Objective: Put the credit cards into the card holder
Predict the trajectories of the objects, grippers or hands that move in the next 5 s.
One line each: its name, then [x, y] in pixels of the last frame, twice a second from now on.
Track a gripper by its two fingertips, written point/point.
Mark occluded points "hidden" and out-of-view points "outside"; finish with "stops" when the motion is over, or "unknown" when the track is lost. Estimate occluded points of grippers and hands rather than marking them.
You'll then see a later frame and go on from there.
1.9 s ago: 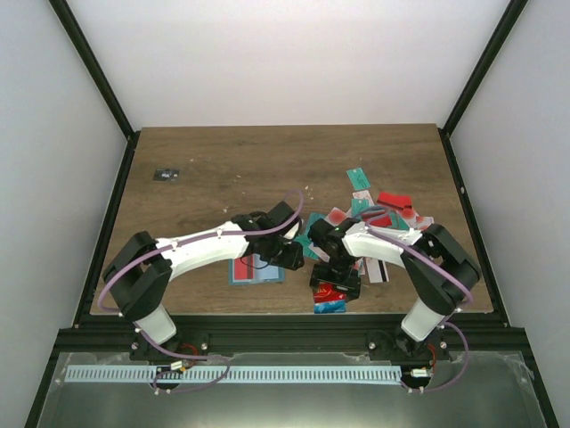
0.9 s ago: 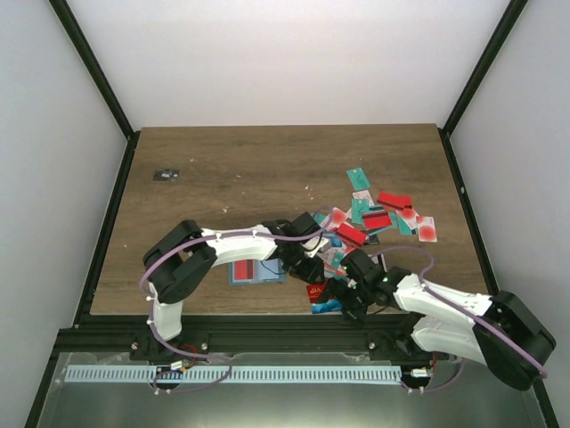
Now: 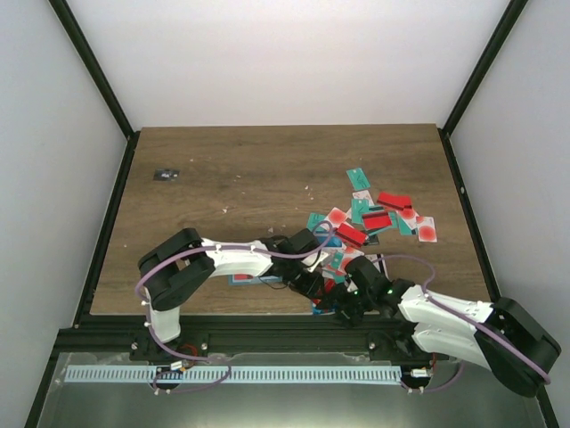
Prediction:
blue credit card: [326, 305] [325, 306] [324, 307] [323, 308] [322, 308] [326, 310] [326, 310] [331, 301] [319, 271] [305, 239] [295, 220]
red VIP card: [324, 293] [325, 293] [326, 293] [327, 293] [325, 294] [327, 295] [327, 294] [322, 288] [316, 285] [310, 282] [306, 280]
robot's left gripper: [317, 294]/[324, 298] [318, 298]/[325, 301] [318, 309]/[325, 311] [318, 316]/[325, 318] [313, 297]/[321, 301] [316, 304]/[324, 307] [317, 307]/[324, 309] [315, 304]/[323, 305] [301, 264]/[310, 265] [271, 222]/[282, 223] [272, 213]/[278, 218]
robot's right gripper: [317, 306]/[328, 318] [319, 309]/[327, 317] [322, 311]/[327, 316] [324, 309]/[330, 316] [324, 310]/[333, 318] [323, 310]/[330, 318] [327, 314]/[328, 316] [328, 304]/[328, 305] [337, 268]/[338, 268] [313, 228]/[313, 228] [300, 232]/[300, 232]

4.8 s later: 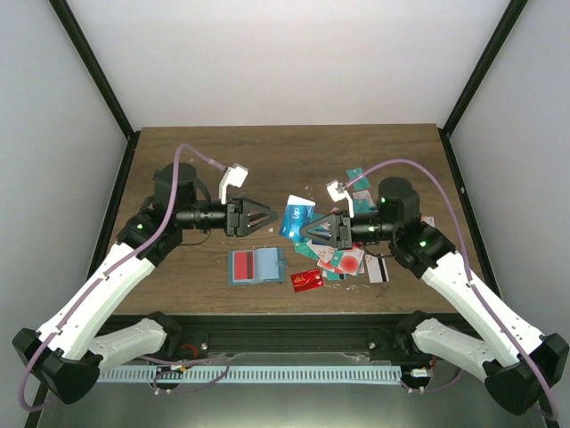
blue credit card: [297, 218] [292, 222] [291, 221] [289, 220] [285, 218] [272, 231] [255, 256] [256, 264] [260, 265] stops
robot's left gripper: [271, 211]/[277, 216] [275, 215]/[278, 219] [275, 214]/[277, 219] [274, 216]/[276, 220] [280, 221]/[280, 221] [249, 239]/[249, 239] [247, 259]/[247, 259] [251, 263]/[252, 263] [255, 262]/[255, 262] stops
robot's right gripper: [301, 230]/[301, 230] [298, 234]/[298, 234] [298, 234]/[297, 234] [296, 232]/[296, 232] [294, 232]/[294, 232] [287, 238]/[292, 239] [278, 257]/[286, 259] [276, 261]/[284, 263] [278, 264]/[286, 266] [284, 265]/[296, 267] [280, 266]/[291, 270]

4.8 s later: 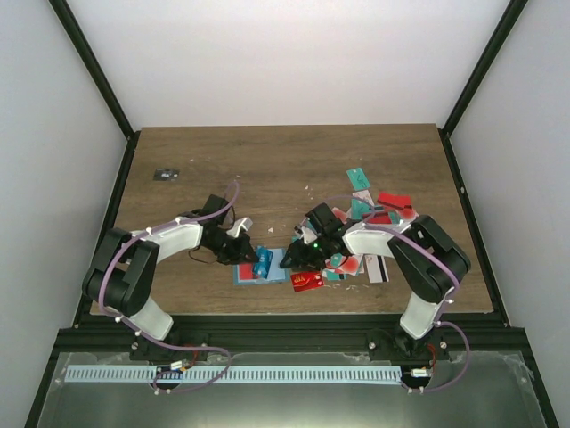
robot's left gripper: [257, 260]/[258, 260] [262, 262]/[262, 261] [266, 263]/[266, 263] [266, 262]/[266, 262] [267, 260]/[267, 260] [269, 261]/[269, 261] [269, 261]/[271, 260] [260, 262]/[272, 259] [254, 254]/[266, 252] [257, 257]/[257, 257] [256, 261]/[256, 261]
robot's right gripper: [281, 266]/[292, 270] [278, 267]/[289, 271] [278, 268]/[288, 272] [278, 268]/[289, 272] [278, 268]/[288, 272] [278, 268]/[289, 272] [278, 265]/[289, 269] [275, 255]/[285, 258] [274, 256]/[284, 260] [272, 252]/[282, 257] [269, 252]/[280, 257]

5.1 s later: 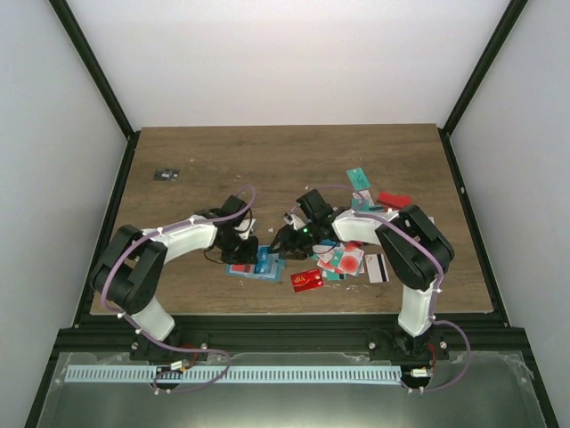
red VIP card: [306, 280] [306, 280] [306, 280] [306, 280] [306, 280] [306, 280] [307, 282] [313, 294] [318, 305] stops
robot's left gripper: [256, 262]/[257, 262] [257, 261]/[257, 261] [252, 253]/[253, 253] [222, 238]/[224, 238] [240, 240]/[244, 240] [289, 262]/[298, 263] [301, 269]/[311, 272] [313, 285]/[321, 289] [317, 293]/[325, 296] [315, 294]/[323, 297] [310, 297]/[317, 299]
robot's right gripper: [268, 252]/[279, 257] [260, 251]/[270, 256] [254, 248]/[264, 253] [232, 244]/[243, 248] [262, 242]/[277, 245] [320, 281]/[340, 290] [326, 290]/[348, 302] [327, 302]/[348, 315] [324, 310]/[342, 325] [318, 304]/[330, 319] [315, 303]/[324, 315]

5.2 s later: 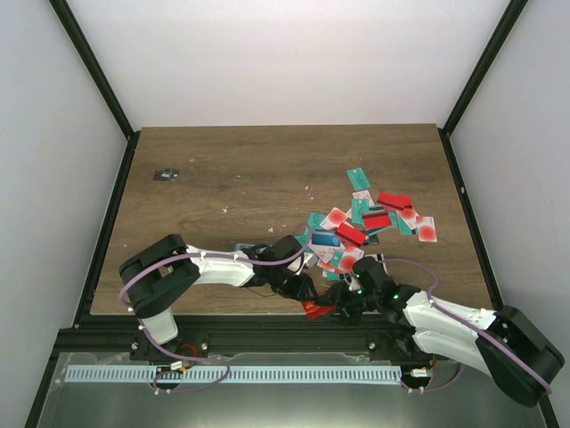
red VIP card: [317, 306] [322, 307] [322, 306] [323, 306] [323, 306] [322, 306] [321, 307] [323, 308] [327, 308] [323, 292] [302, 241]
robot's left gripper: [309, 298]/[317, 299] [313, 303]/[320, 304] [316, 303]/[323, 304] [315, 308]/[322, 309] [311, 308]/[318, 309] [306, 299]/[314, 301] [309, 302]/[316, 304] [311, 306]/[318, 306] [316, 313]/[323, 313] [310, 302]/[317, 302] [279, 240]/[286, 239]
robot's right gripper: [315, 302]/[324, 315] [320, 306]/[327, 317] [321, 308]/[326, 316] [323, 309]/[328, 316] [318, 306]/[327, 317] [317, 306]/[326, 318] [315, 307]/[325, 318] [316, 308]/[325, 318] [320, 311]/[324, 316] [320, 303]/[320, 303] [296, 245]/[297, 245]

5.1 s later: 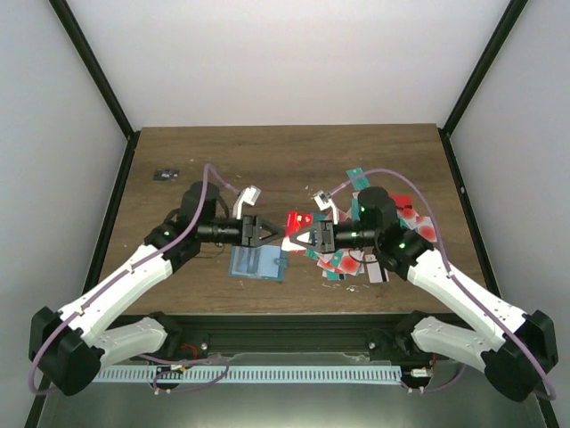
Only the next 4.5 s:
red VIP card: [297, 231] [293, 235] [283, 231] [252, 239] [241, 254] [246, 261] [251, 261] [252, 260] [254, 257] [256, 257]
robot's left gripper: [279, 234]/[285, 233] [284, 226]/[285, 226] [284, 227]/[284, 227] [240, 225]/[240, 225] [238, 244]/[239, 244] [245, 251]/[245, 251] [248, 252]/[249, 251] [250, 250]/[250, 250] stops
robot's right gripper: [291, 238]/[291, 238] [286, 243]/[286, 243] [284, 244]/[284, 243] [283, 263]/[290, 264] [275, 284]/[282, 285] [272, 279]/[279, 280] [276, 276]/[282, 276] [279, 276]/[286, 276] [284, 275]/[291, 276] [283, 273]/[289, 274]

